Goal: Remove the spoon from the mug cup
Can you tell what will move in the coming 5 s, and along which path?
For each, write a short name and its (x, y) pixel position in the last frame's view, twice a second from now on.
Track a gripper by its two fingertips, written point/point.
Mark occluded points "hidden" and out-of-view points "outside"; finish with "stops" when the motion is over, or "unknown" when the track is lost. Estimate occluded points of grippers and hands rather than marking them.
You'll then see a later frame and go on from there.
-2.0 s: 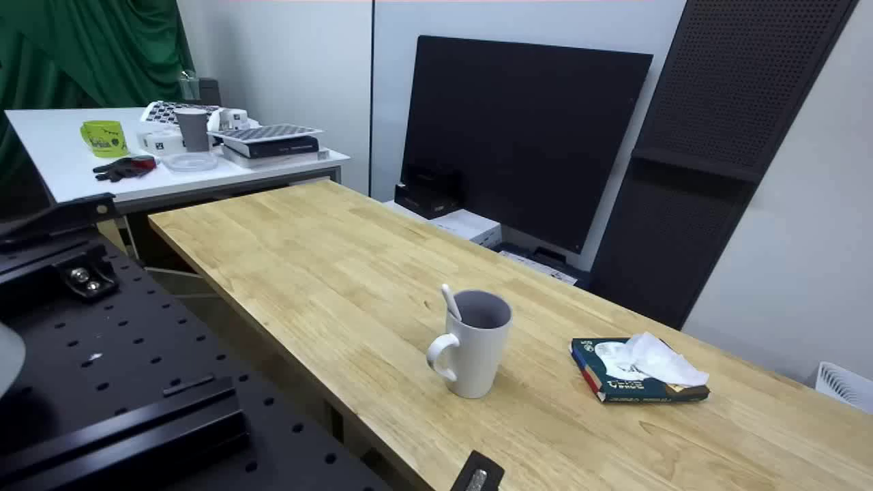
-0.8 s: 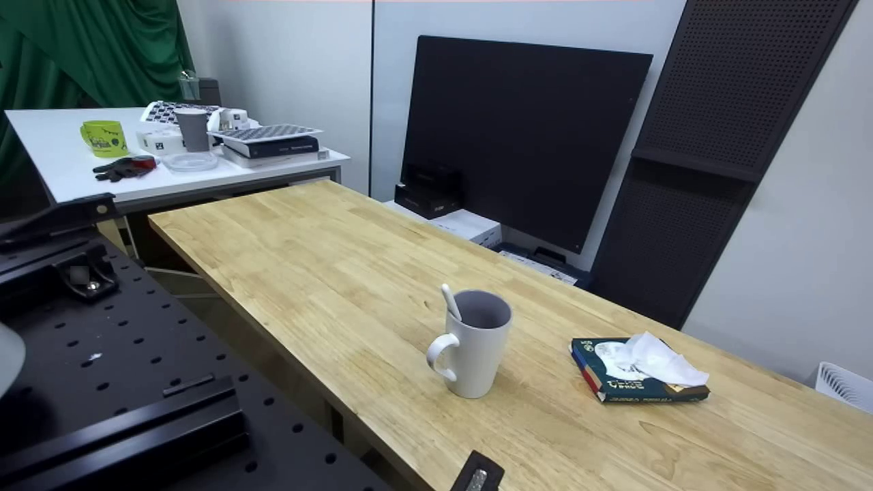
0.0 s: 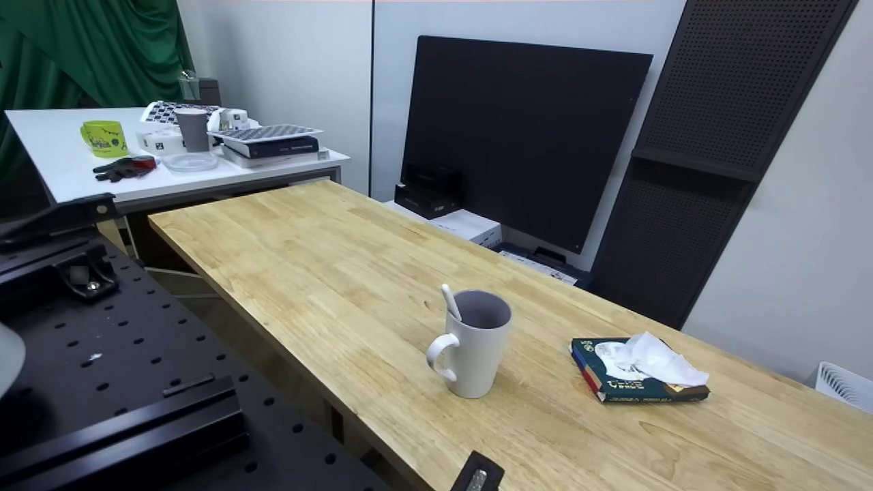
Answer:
gripper: outside (480, 17)/(411, 30) (474, 86)/(405, 102) (446, 138)/(379, 150) (436, 157)/(371, 168) (436, 157)/(371, 168) (445, 161)/(379, 174) (453, 219)/(388, 227) (465, 262)/(398, 268) (489, 272)/(423, 278) (492, 281)/(429, 287)

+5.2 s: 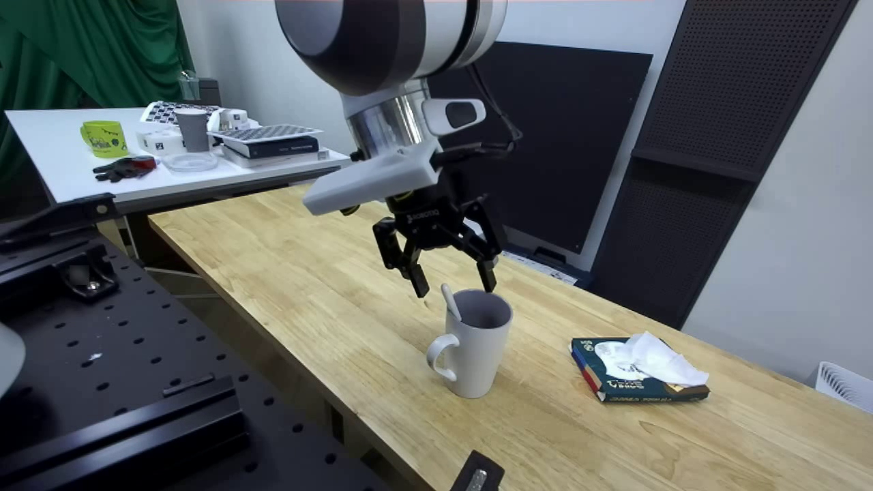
long spoon with white handle: (464, 334) (464, 334) (476, 342) (494, 344) (524, 318) (557, 248) (578, 150) (540, 104) (466, 149) (419, 213) (396, 272)
white mug: (473, 344) (473, 344) (485, 355) (501, 367) (520, 375) (529, 378) stops
gripper: (488, 286)/(427, 291) (470, 302)/(439, 304) (463, 304)/(454, 305) (481, 306)/(471, 307) (520, 270)/(510, 271) (546, 208)/(535, 210) (586, 86)/(575, 90) (533, 55)/(523, 59) (450, 120)/(443, 121) (411, 185)/(404, 187) (384, 249)/(377, 250)

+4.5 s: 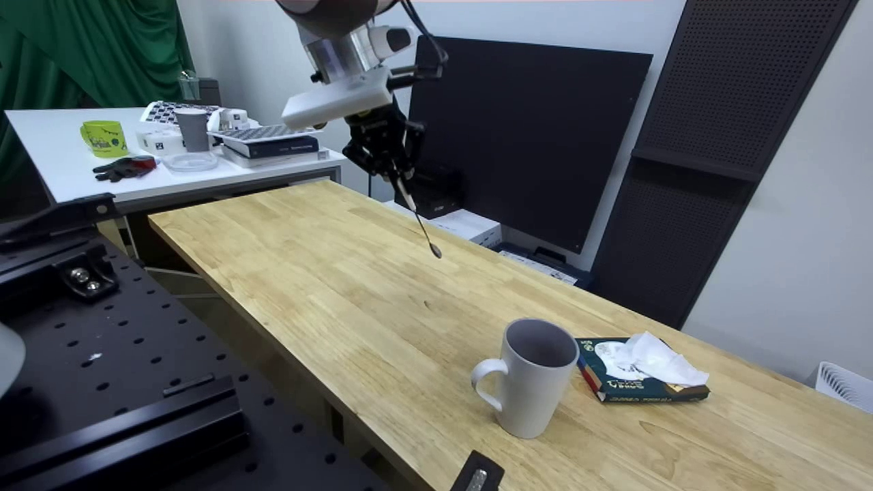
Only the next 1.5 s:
long spoon with white handle: (417, 217) (394, 276) (393, 303) (393, 328)
gripper: (410, 190)/(403, 191) (381, 252)/(374, 253) (385, 282)/(357, 284) (387, 281)/(335, 273)

